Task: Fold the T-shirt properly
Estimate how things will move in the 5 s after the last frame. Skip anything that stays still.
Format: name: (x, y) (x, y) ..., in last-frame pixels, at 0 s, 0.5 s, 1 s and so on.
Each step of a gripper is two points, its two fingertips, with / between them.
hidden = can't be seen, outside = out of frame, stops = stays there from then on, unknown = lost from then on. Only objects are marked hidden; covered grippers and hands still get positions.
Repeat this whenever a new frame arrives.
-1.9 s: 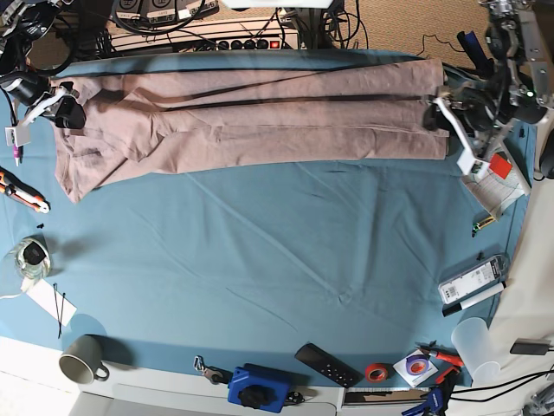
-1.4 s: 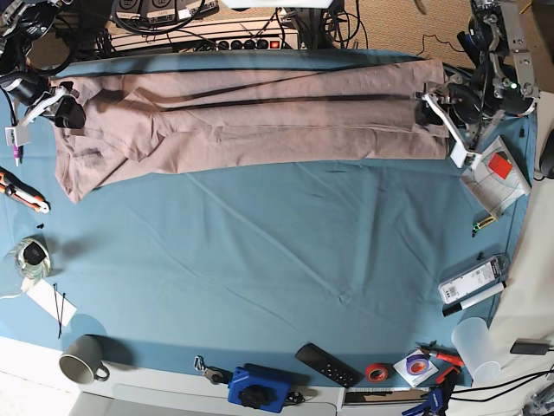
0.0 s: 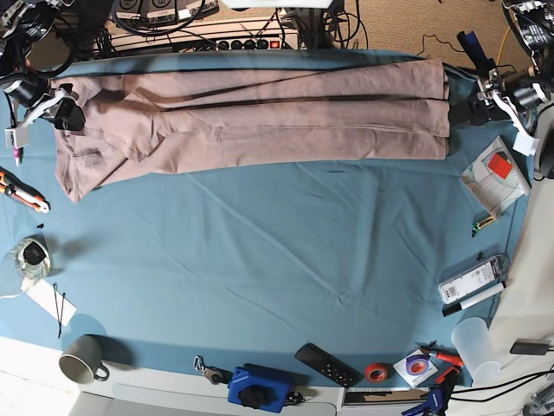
pink T-shirt: (244, 121) (244, 121) (244, 121) (244, 121) (243, 120) (225, 123) (195, 124) (181, 125) (174, 125) stops
robot's left gripper: (467, 127)/(454, 126) (459, 125)/(445, 124) (411, 136)/(396, 134) (418, 123)/(405, 122) (414, 123)/(412, 123) (355, 116)/(353, 114) (263, 134)/(261, 132) (202, 136)/(200, 134) (190, 144)/(178, 129) (191, 152)/(187, 147) (259, 164)/(259, 163)
robot's right gripper: (86, 119)/(77, 119) (87, 120)/(78, 120) (86, 120)/(77, 120) (85, 124)/(76, 124) (84, 128)/(74, 128) (83, 128)/(74, 128) (83, 128)/(74, 128) (83, 128)/(74, 128) (83, 129)/(74, 128) (82, 129)/(72, 129) (79, 131)/(69, 131)

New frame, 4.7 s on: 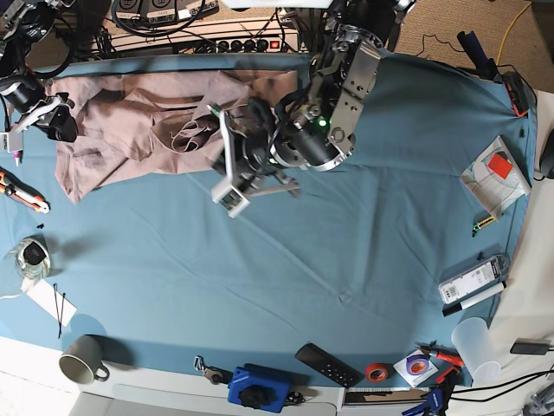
robot's left gripper: (212, 168)/(212, 167) (253, 136)/(252, 135) (208, 110)/(208, 109) (207, 105)/(206, 105) (215, 125)/(215, 124) (216, 115)/(216, 114) (216, 115)/(216, 114) (216, 115)/(215, 115) (215, 117)/(214, 116) (215, 117)/(214, 117) (215, 112)/(214, 112)
robot's right gripper: (80, 131)/(70, 131) (77, 134)/(68, 134) (77, 135)/(68, 135) (77, 141)/(68, 140) (32, 149)/(23, 148) (19, 148)/(10, 145) (44, 138)/(38, 134) (85, 138)/(80, 134) (93, 136)/(89, 132) (92, 131)/(91, 130) (73, 165)/(71, 164)

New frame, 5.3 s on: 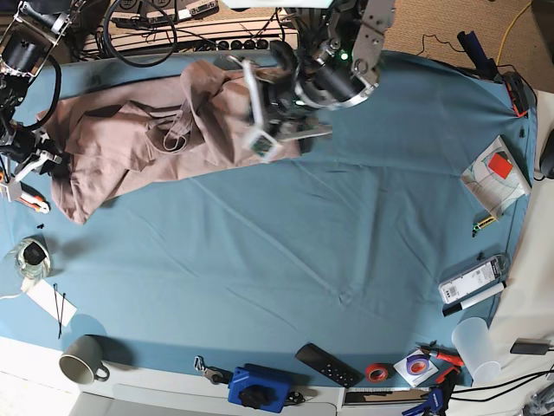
pink T-shirt: (168, 132) (147, 147) (165, 139) (180, 132) stops
robot's left gripper: (244, 123)/(244, 122) (295, 128)/(294, 127) (344, 124)/(344, 124) (396, 125)/(395, 125) (440, 135)/(439, 135) (440, 136)/(439, 135) (436, 129)/(435, 129) (425, 129)/(424, 129) stops
robot's right gripper: (71, 167)/(69, 167) (54, 193)/(51, 193) (109, 163)/(107, 164) (150, 144)/(148, 146) (208, 116)/(205, 119) (235, 118)/(227, 129) (155, 148)/(155, 148) (194, 104)/(194, 104) (173, 153)/(173, 153) (190, 169)/(189, 169) (156, 192)/(156, 193)

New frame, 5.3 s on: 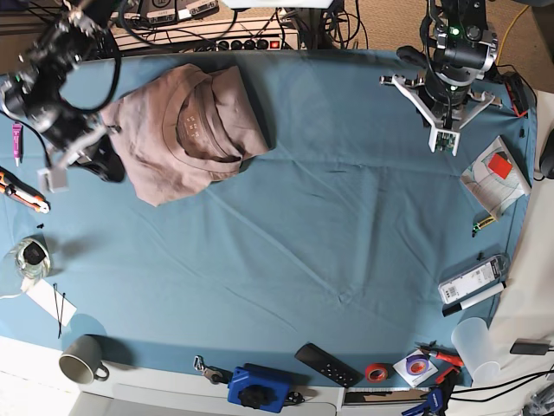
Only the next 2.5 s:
robot's left gripper: (427, 129)/(426, 129) (432, 109)/(431, 109) (448, 50)/(447, 50) (445, 5)/(444, 5) outside (406, 15)/(405, 15)
robot's right gripper: (128, 171)/(128, 171) (98, 107)/(97, 107) (113, 35)/(112, 35) outside outside (196, 7)/(195, 7)

